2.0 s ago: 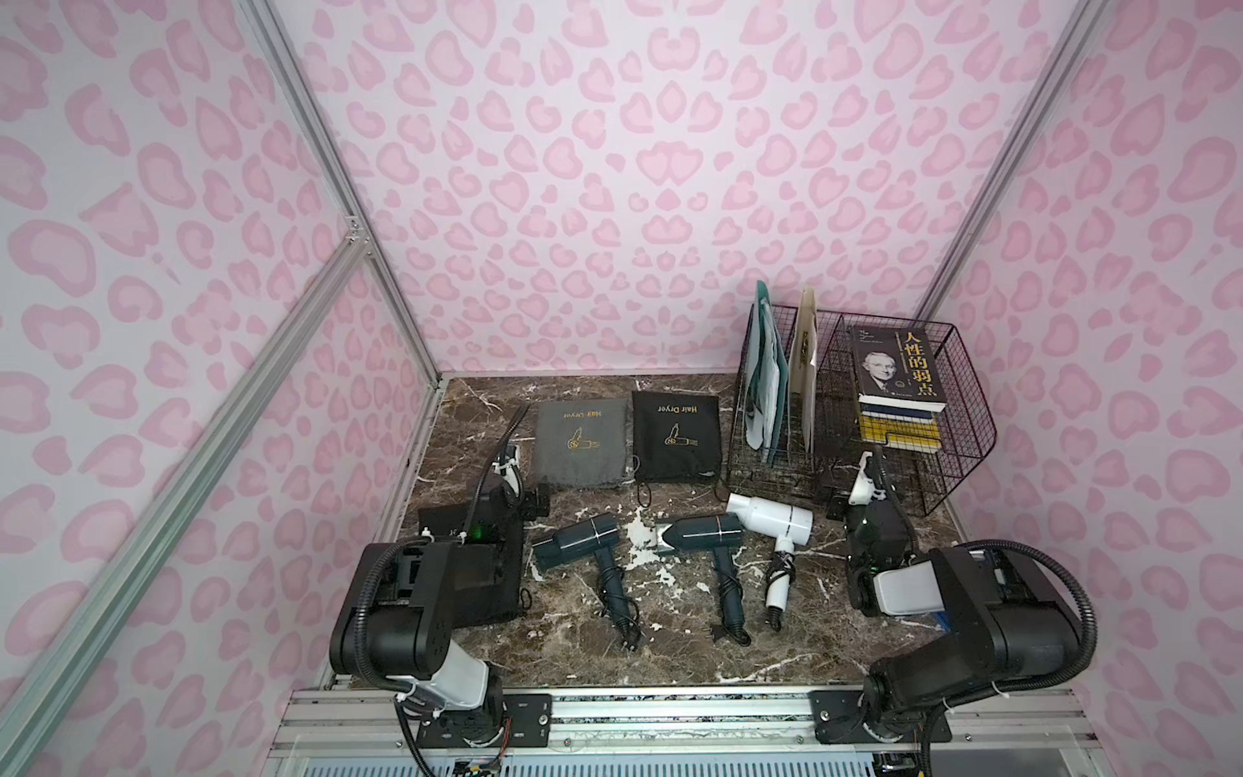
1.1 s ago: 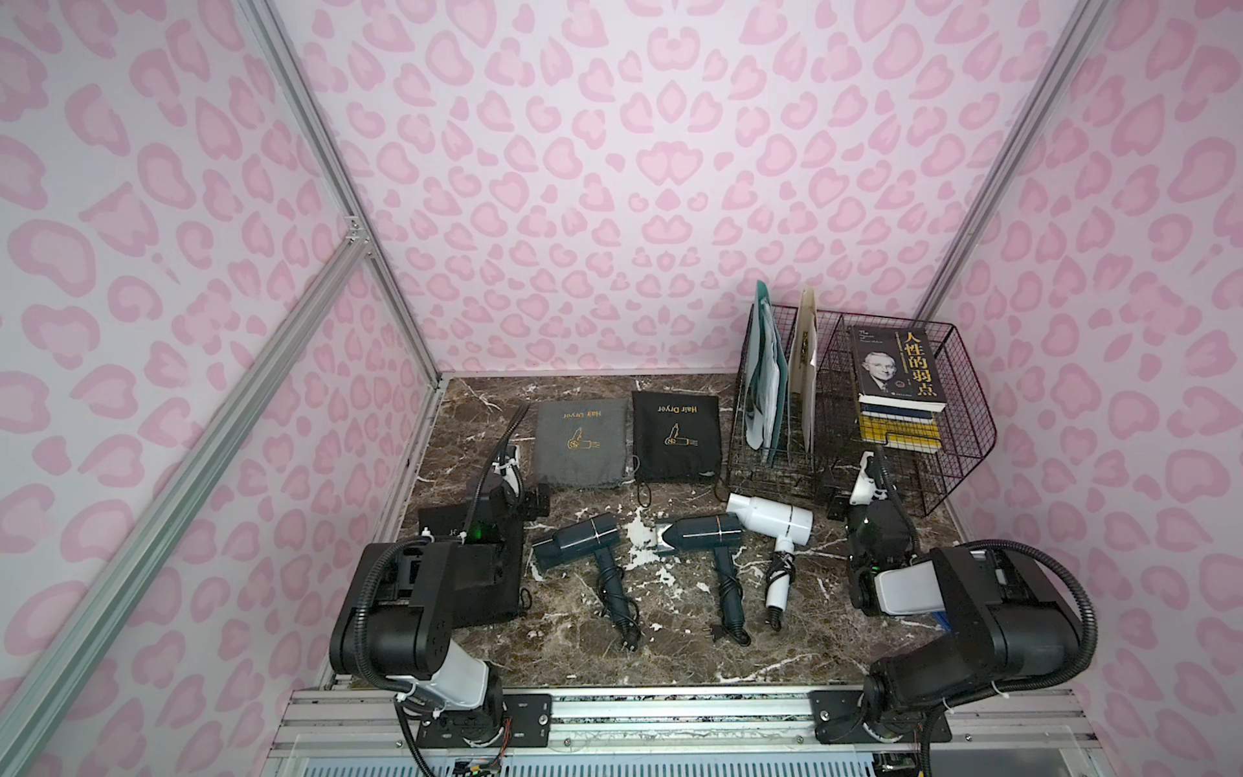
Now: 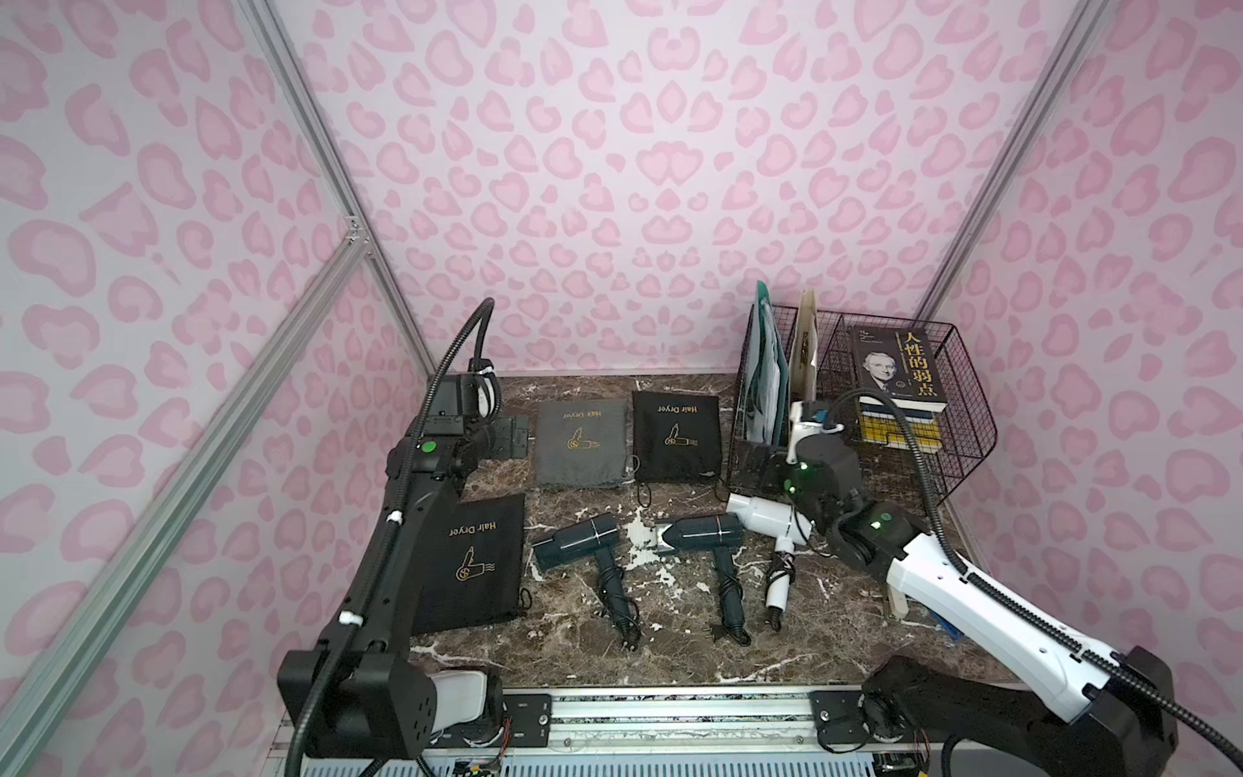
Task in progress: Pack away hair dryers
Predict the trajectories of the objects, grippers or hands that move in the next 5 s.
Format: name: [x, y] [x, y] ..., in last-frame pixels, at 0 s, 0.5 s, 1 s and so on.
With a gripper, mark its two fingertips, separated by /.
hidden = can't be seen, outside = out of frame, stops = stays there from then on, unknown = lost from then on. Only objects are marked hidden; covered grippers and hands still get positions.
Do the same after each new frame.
dark teal hair dryer: [592, 559] [592, 559] [592, 559] [592, 559] [595, 559] [598, 555] [601, 547] [599, 533] [596, 517] [592, 501] [592, 497]
robot's left gripper: [464, 425]/[520, 428] [466, 443]/[525, 454] [477, 453]/[533, 466] [485, 458]/[539, 472] [495, 465]/[546, 481] [497, 461]/[548, 477] [501, 448]/[551, 465] [528, 444]/[569, 466] [552, 439]/[582, 469] [558, 452]/[580, 491] [561, 459]/[582, 498]
robot's right gripper: [737, 446]/[786, 452] [583, 553]/[630, 537] [589, 593]/[626, 580] [601, 598]/[634, 586] [613, 594]/[634, 586] [615, 593]/[630, 586] [618, 580]/[634, 572] [617, 547]/[632, 538] [614, 533]/[630, 521] [612, 529]/[628, 516] [612, 523]/[629, 510]

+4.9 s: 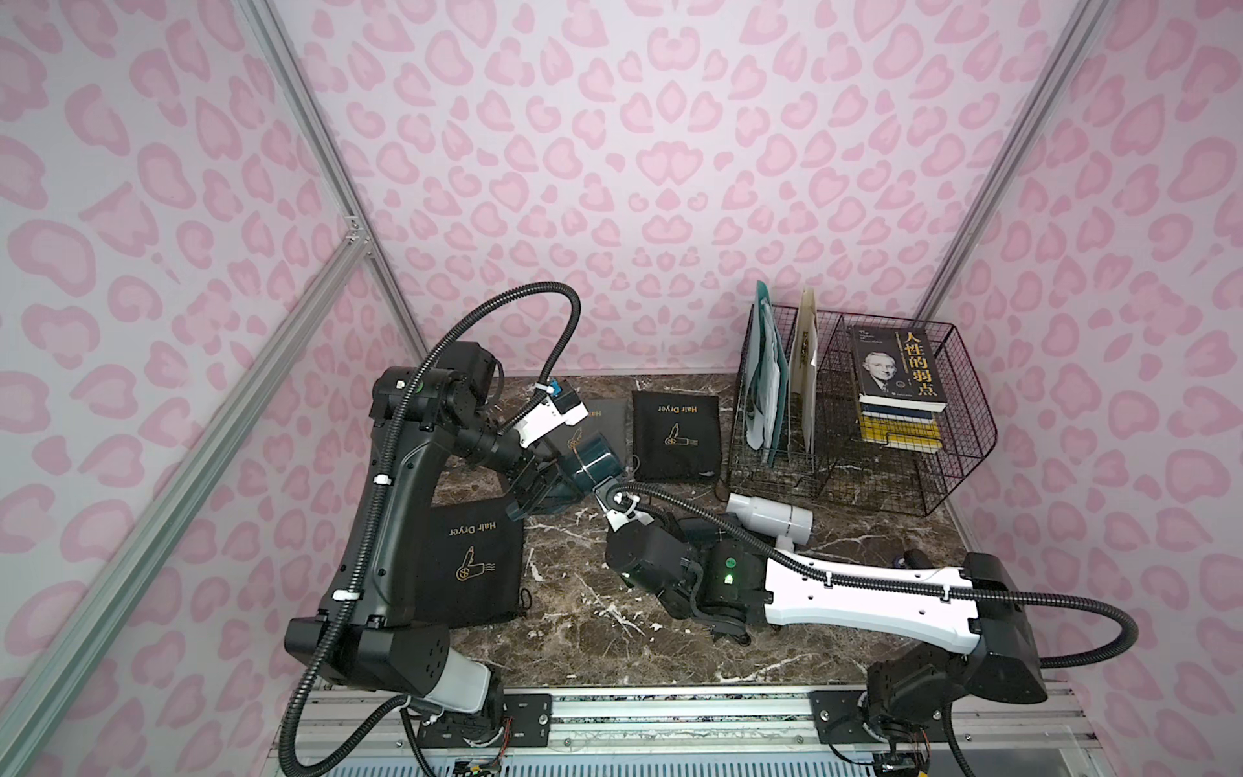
robot's left gripper: [560, 459]/[581, 498] [571, 465]/[588, 500] [576, 477]/[587, 505] [573, 473]/[585, 504] [575, 467]/[586, 499] [599, 477]/[605, 514] [606, 479]/[611, 517] [610, 480]/[614, 517] [603, 497]/[616, 525] [598, 489]/[619, 508] [599, 470]/[623, 487]
robot's right gripper: [612, 523]/[629, 510] [610, 522]/[627, 509] [609, 524]/[626, 510] [611, 521]/[635, 503] [614, 524]/[644, 500] [630, 535]/[646, 507] [657, 556]/[667, 530] [660, 562]/[665, 543] [656, 570]/[659, 555] [631, 557]/[639, 545] [608, 529]/[615, 524]

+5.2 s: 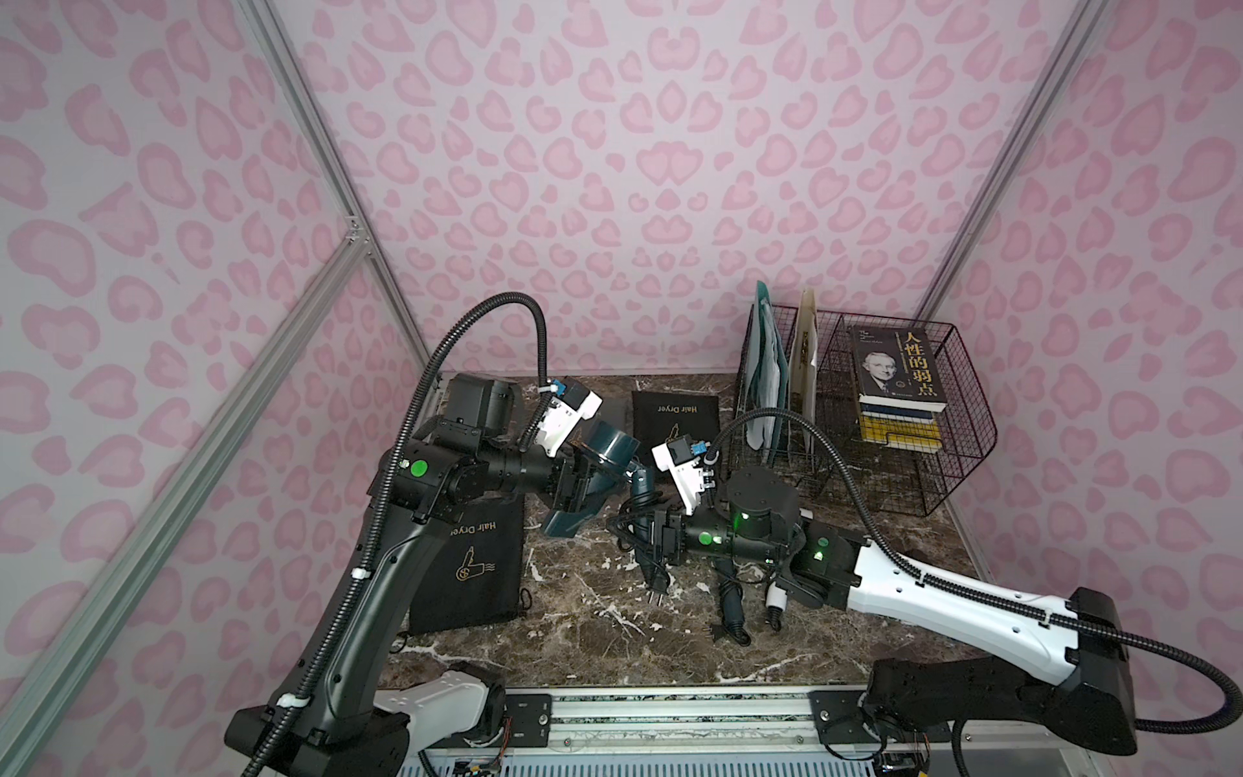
robot's left gripper: [600, 463]/[623, 481] [601, 458]/[623, 481] [603, 463]/[623, 486] [595, 471]/[619, 489] [596, 478]/[621, 489] [599, 486]/[624, 491] [597, 475]/[623, 482] [609, 457]/[631, 467] [610, 453]/[632, 463] [607, 453]/[630, 464] [583, 430]/[624, 452]
robot's right gripper: [606, 525]/[620, 516] [641, 535]/[651, 521] [645, 538]/[650, 532] [620, 542]/[626, 536] [614, 537]/[622, 533] [608, 533]/[616, 533] [603, 522]/[609, 522] [613, 503]/[617, 499] [617, 497]/[619, 494] [614, 492]/[616, 489] [625, 480]/[627, 478]

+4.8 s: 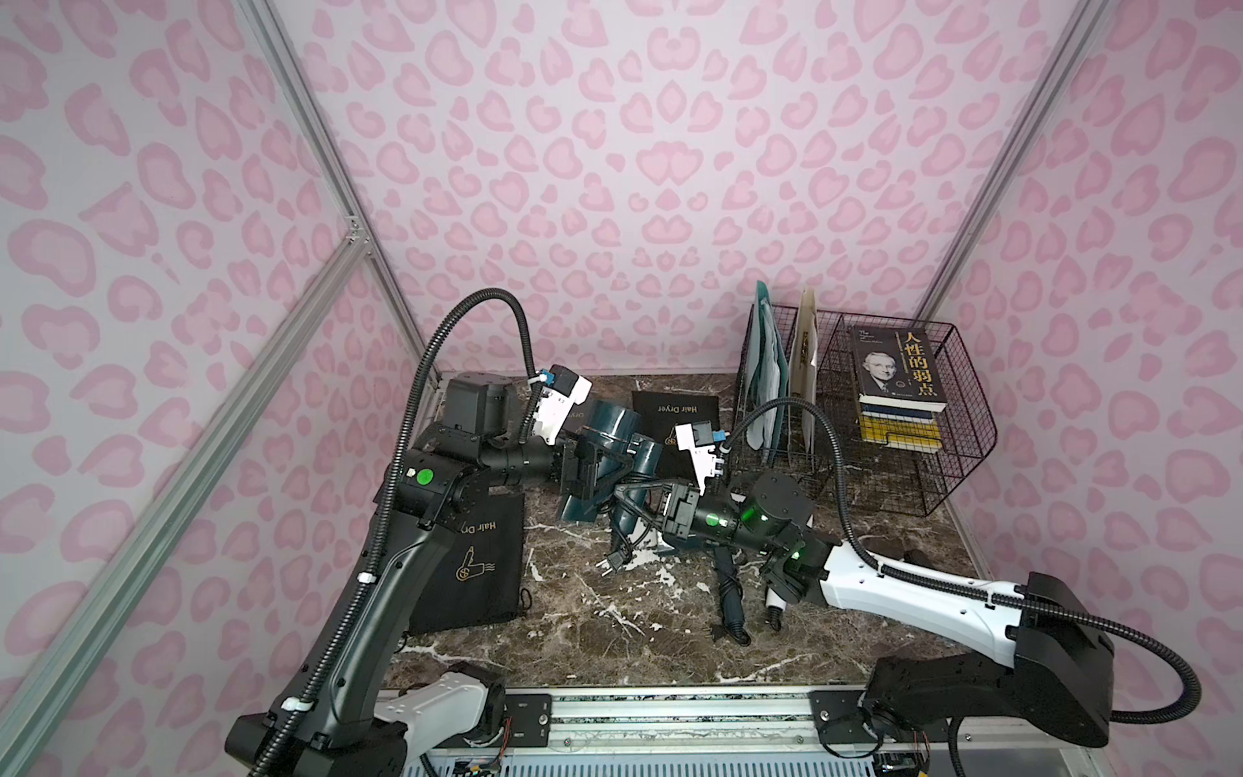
dark teal hair dryer: [612, 476] [640, 473] [667, 471] [695, 468] [713, 463] [726, 459] [735, 458] [739, 463] [742, 469] stops
black drawstring pouch: [468, 563] [468, 563] [468, 563] [468, 563] [468, 563] [469, 561] [485, 562] [499, 570] stops
robot's left gripper: [594, 446]/[631, 464] [567, 415]/[611, 444] [506, 559]/[527, 606] [503, 598]/[510, 642] [506, 586]/[512, 623] [510, 597]/[510, 599] [531, 553]/[532, 555] [554, 567]/[555, 570] [545, 566]/[555, 599] [544, 585]/[554, 619] [551, 584]/[555, 596]
robot's right gripper: [617, 487]/[619, 485] [639, 474]/[642, 474] [686, 472]/[692, 471] [697, 483]/[702, 483] [716, 477]/[721, 477] [726, 475]/[731, 475] [735, 474]/[740, 475] [739, 481]/[746, 482] stops

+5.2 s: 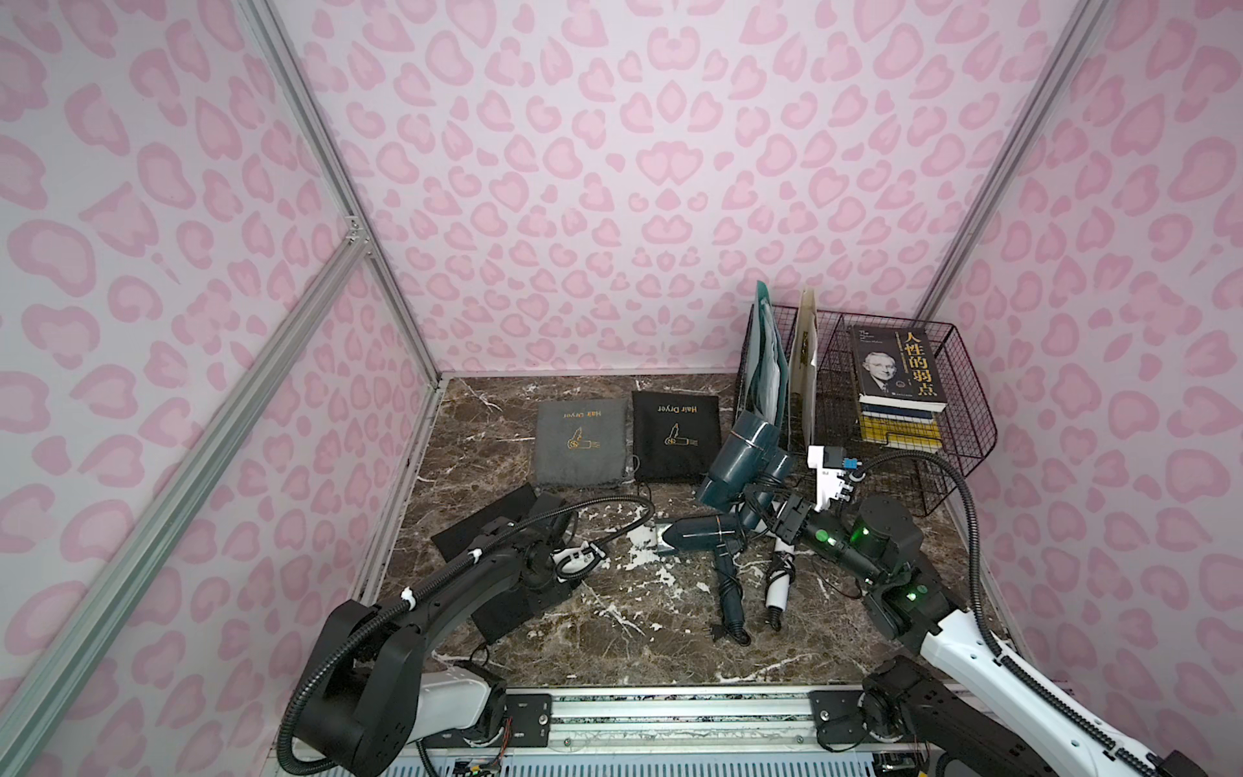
dark teal hair dryer: [746, 472] [750, 474] [703, 517] [651, 566] [629, 578] [620, 577] [608, 587] [620, 575] [607, 580] stops
black drawstring pouch: [507, 563] [513, 556] [546, 540] [563, 534] [569, 533] [571, 530] [571, 532] [581, 528] [576, 538] [582, 539] [589, 535]
robot's left gripper: [553, 589]/[553, 591] [557, 553]/[558, 555] [567, 504]/[568, 505] [576, 501]/[577, 503] [581, 502]/[583, 503] [584, 507]/[586, 508] [588, 510]/[589, 511] [588, 511]/[589, 512] [592, 517]/[593, 518] [596, 530]/[597, 532] [598, 544]/[599, 545]
robot's right gripper: [745, 487]/[752, 488] [748, 490]/[756, 491] [693, 526]/[703, 521] [655, 581]/[666, 573] [629, 595]/[641, 586] [624, 589]/[637, 582] [613, 598]/[626, 589] [624, 586]/[639, 579] [607, 591]/[622, 583] stops

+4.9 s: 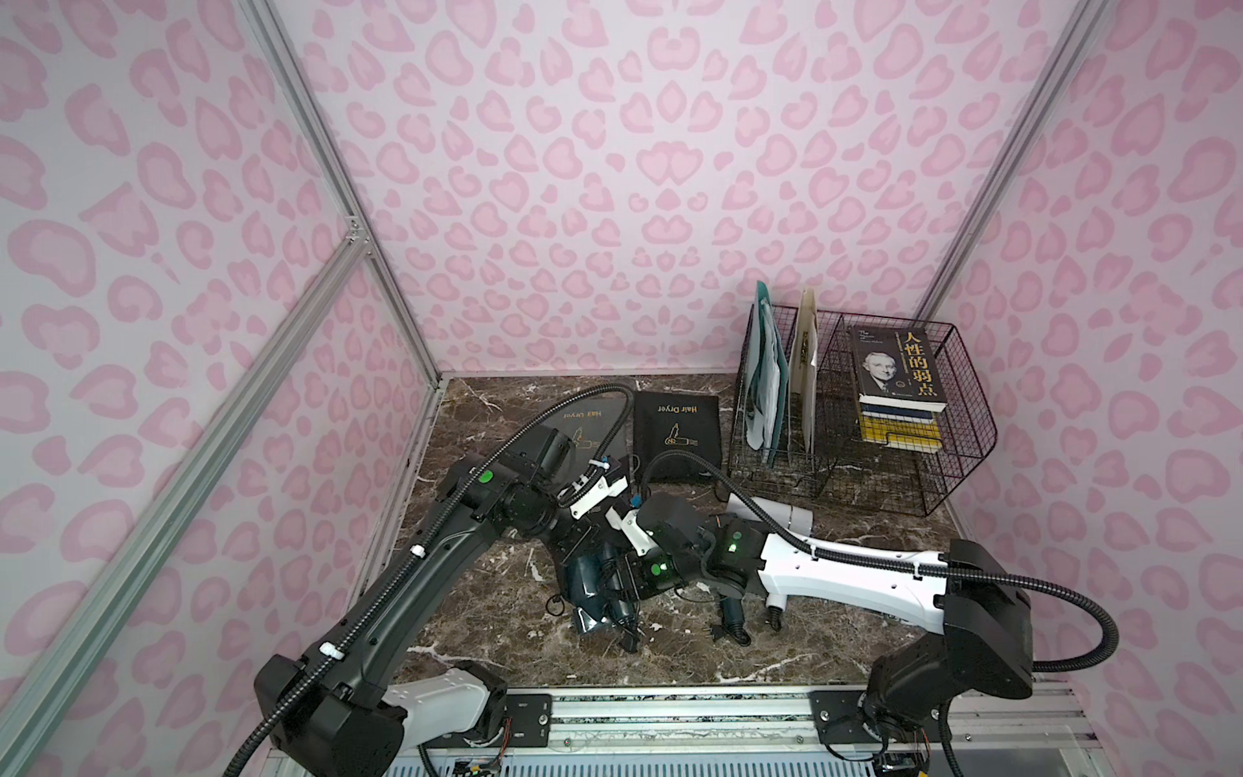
dark teal hair dryer: [600, 577] [604, 573] [606, 573] [606, 577] [611, 579] [618, 571] [621, 569] [621, 579] stops
black drawstring pouch: [588, 536] [590, 528] [581, 532] [581, 538] [576, 545] [578, 544] [594, 538] [610, 536] [610, 542] [614, 540] [603, 541]
robot's right gripper: [601, 586]/[614, 582] [606, 575]/[619, 573] [601, 576]/[613, 574] [601, 582]/[614, 580] [599, 581]/[615, 577] [601, 573]/[618, 568] [626, 553]/[644, 546] [643, 589]/[660, 578] [631, 587]/[651, 574] [626, 592]/[645, 577] [632, 583]/[645, 574]

